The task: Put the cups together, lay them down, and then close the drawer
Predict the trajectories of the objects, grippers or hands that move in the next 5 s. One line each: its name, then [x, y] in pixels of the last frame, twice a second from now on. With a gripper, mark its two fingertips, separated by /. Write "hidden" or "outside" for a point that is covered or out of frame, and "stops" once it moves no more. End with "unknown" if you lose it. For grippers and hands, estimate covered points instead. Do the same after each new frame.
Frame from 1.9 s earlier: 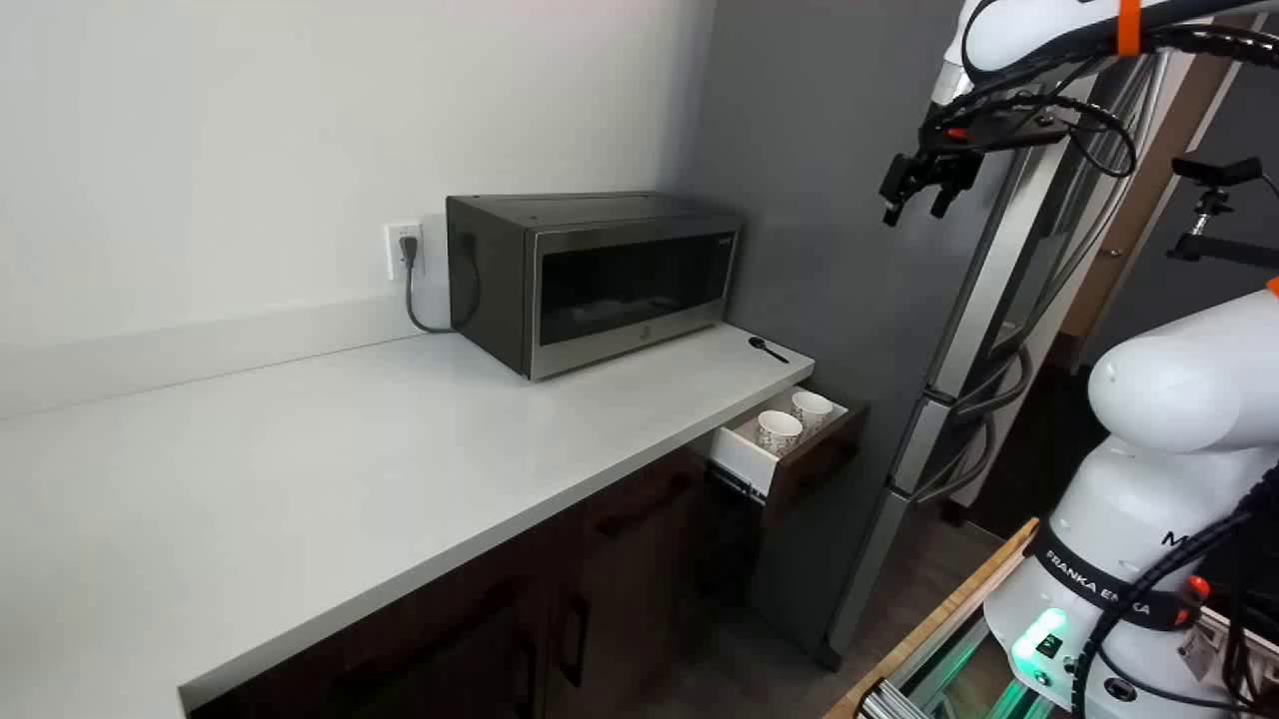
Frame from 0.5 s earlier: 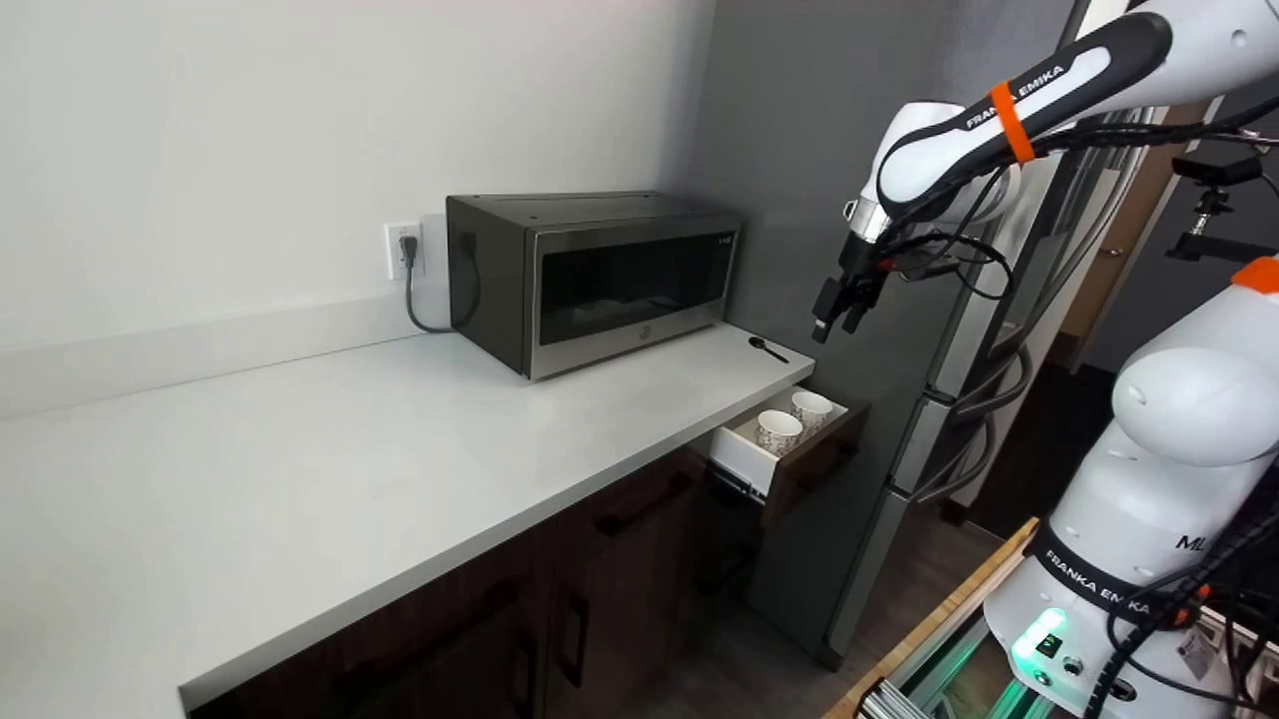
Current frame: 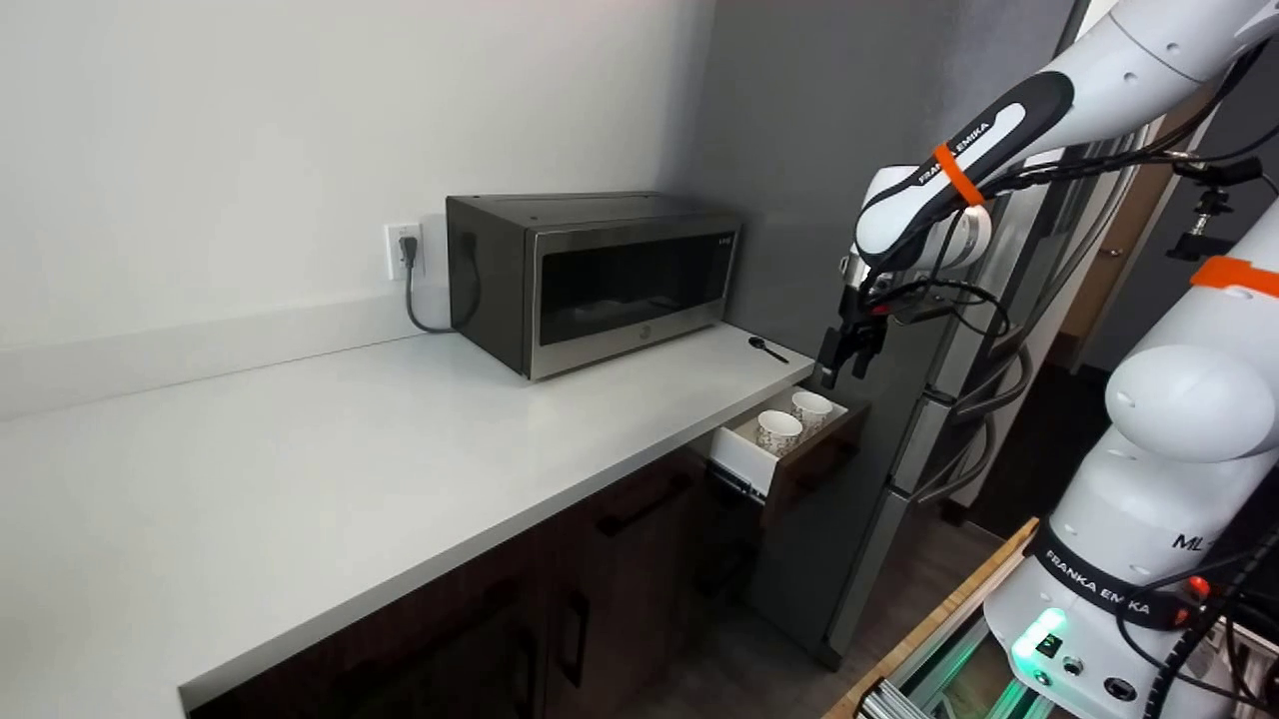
white patterned paper cup: [775, 441] [775, 441] [775, 441] [775, 441] [775, 441] [775, 441] [774, 440] [773, 437] [773, 433] [787, 413] [816, 387]
gripper: [855, 377]/[828, 387] [854, 376]/[826, 386] [852, 387]/[823, 397] [840, 395]/[811, 405] [828, 405]/[798, 415] [820, 414]/[789, 422] [807, 426]/[778, 430] [791, 432]/[782, 433] [790, 424]/[789, 424] [807, 403]/[806, 403] [839, 379]/[838, 379]

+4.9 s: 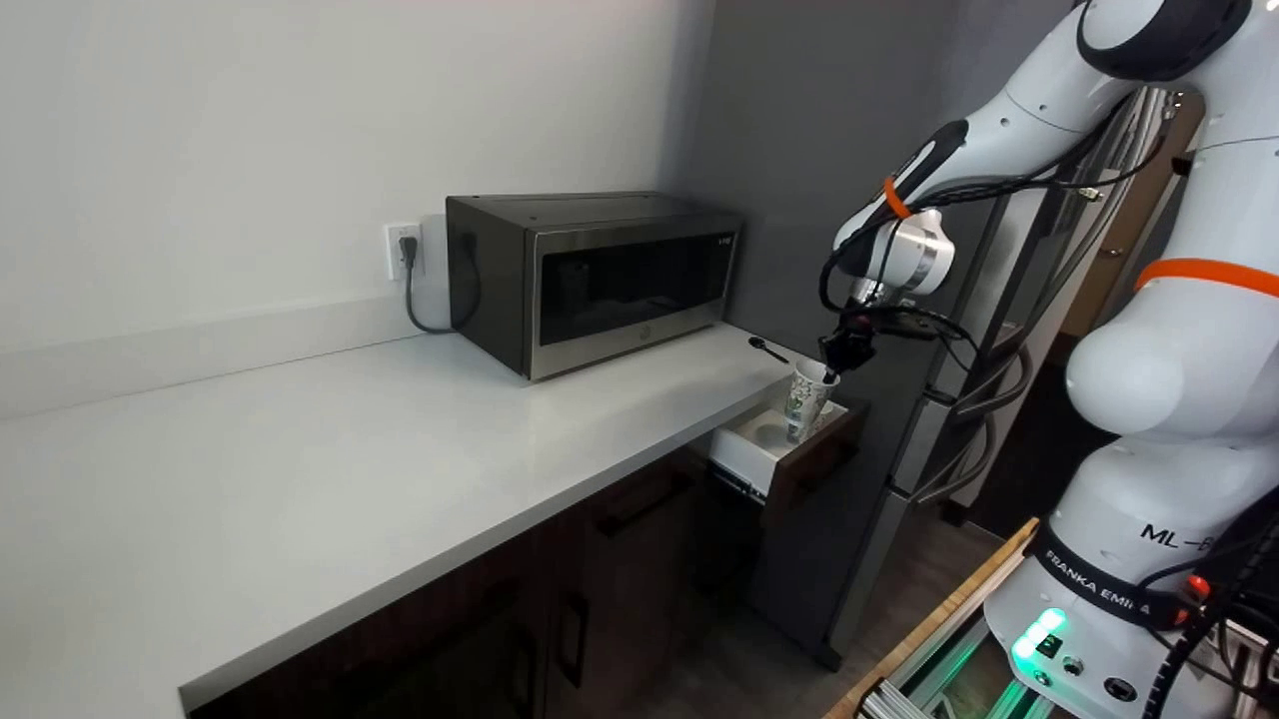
white patterned paper cup: [807, 391] [841, 375] [833, 372] [822, 370] [815, 376] [808, 402] [807, 415] stops
gripper: [829, 385]/[828, 385] [865, 368]/[864, 368] [860, 365]/[859, 364] [847, 369]/[846, 368] [836, 374]/[835, 374] [836, 391]/[831, 390] [845, 395]/[819, 389] [827, 389]/[795, 385] [803, 395]/[777, 398] [793, 405]/[771, 412] [804, 390]/[784, 400]

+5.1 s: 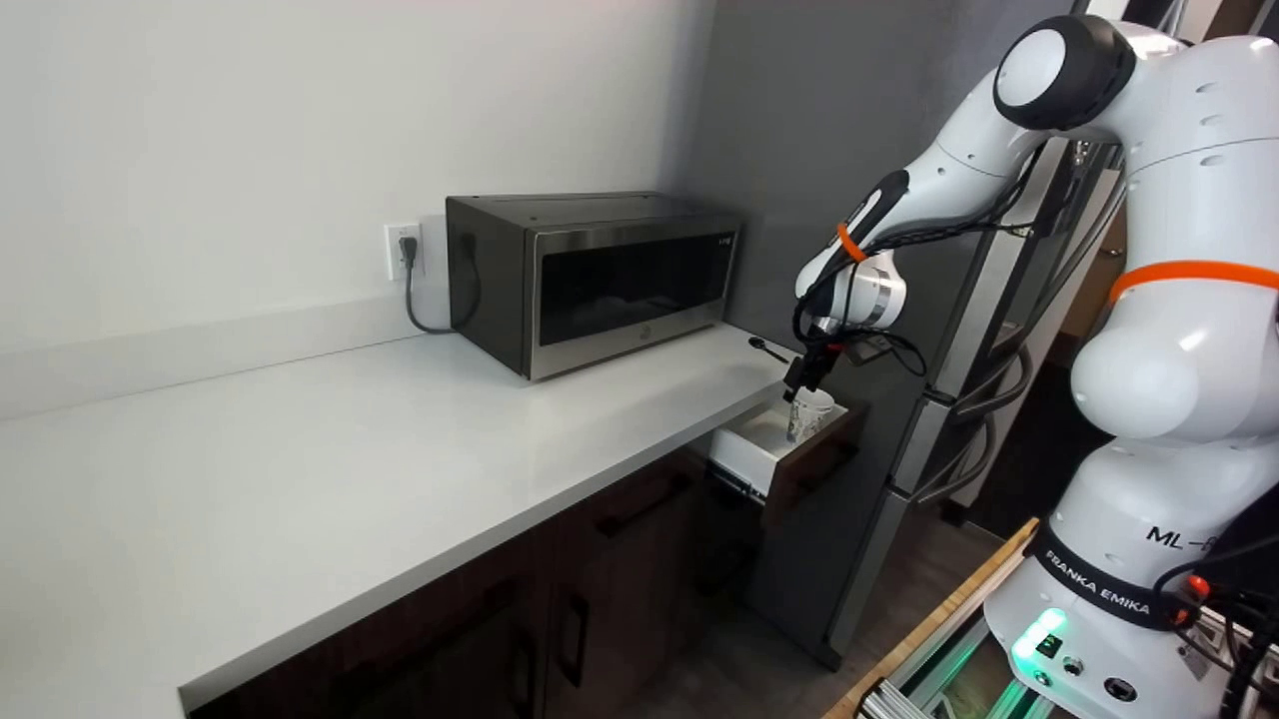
white patterned paper cup: [807, 415] [807, 415] [807, 415] [808, 415] [813, 416] [810, 417] [807, 419] [789, 429] [780, 434] stops
gripper: [808, 391]/[787, 401] [809, 406]/[789, 417] [789, 414]/[771, 425] [784, 409]/[766, 422] [816, 391]/[795, 406] [812, 407]/[788, 421] [798, 419]/[773, 432] [776, 422]/[751, 435] [761, 422]/[734, 436] [784, 399]/[756, 413] [824, 409]/[800, 424]

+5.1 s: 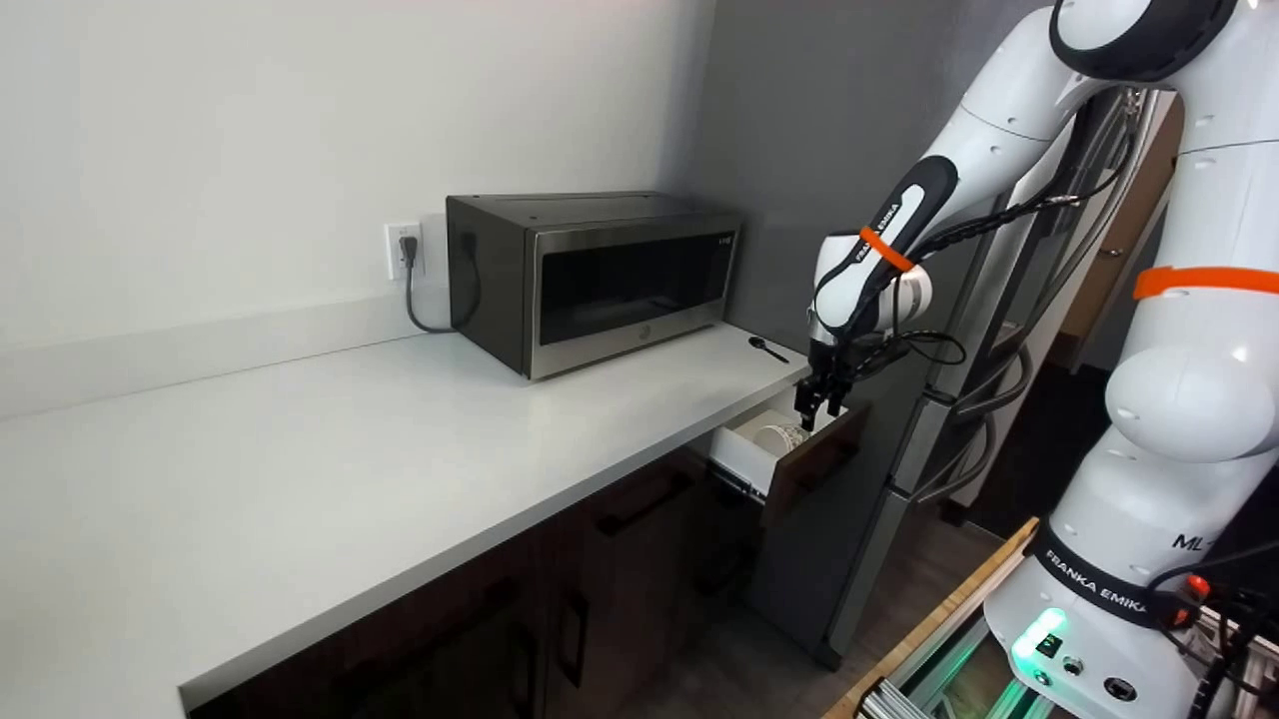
white patterned paper cup: [775, 435] [774, 435] [772, 435] [767, 433] [762, 430] [756, 428] [749, 425] [741, 420] [733, 417] hidden hidden
white patterned paper cup: [783, 433] [782, 433] [780, 433] [776, 431] [772, 428] [766, 425] [759, 421] [751, 416] [743, 413] hidden hidden
white drawer with dark wood front: [785, 449] [785, 449] [784, 449] [779, 447] [774, 444] [768, 442] [761, 439] [753, 436] [746, 433] [740, 430] [734, 428]
gripper: [829, 414]/[805, 428] [840, 438]/[830, 443] [828, 454]/[828, 454] [816, 459]/[816, 459] [807, 455]/[807, 456] [800, 448]/[800, 448] [795, 440]/[794, 440] [789, 435]/[788, 435] [780, 430]/[779, 430] [774, 426]/[773, 426] [769, 421]/[769, 421]

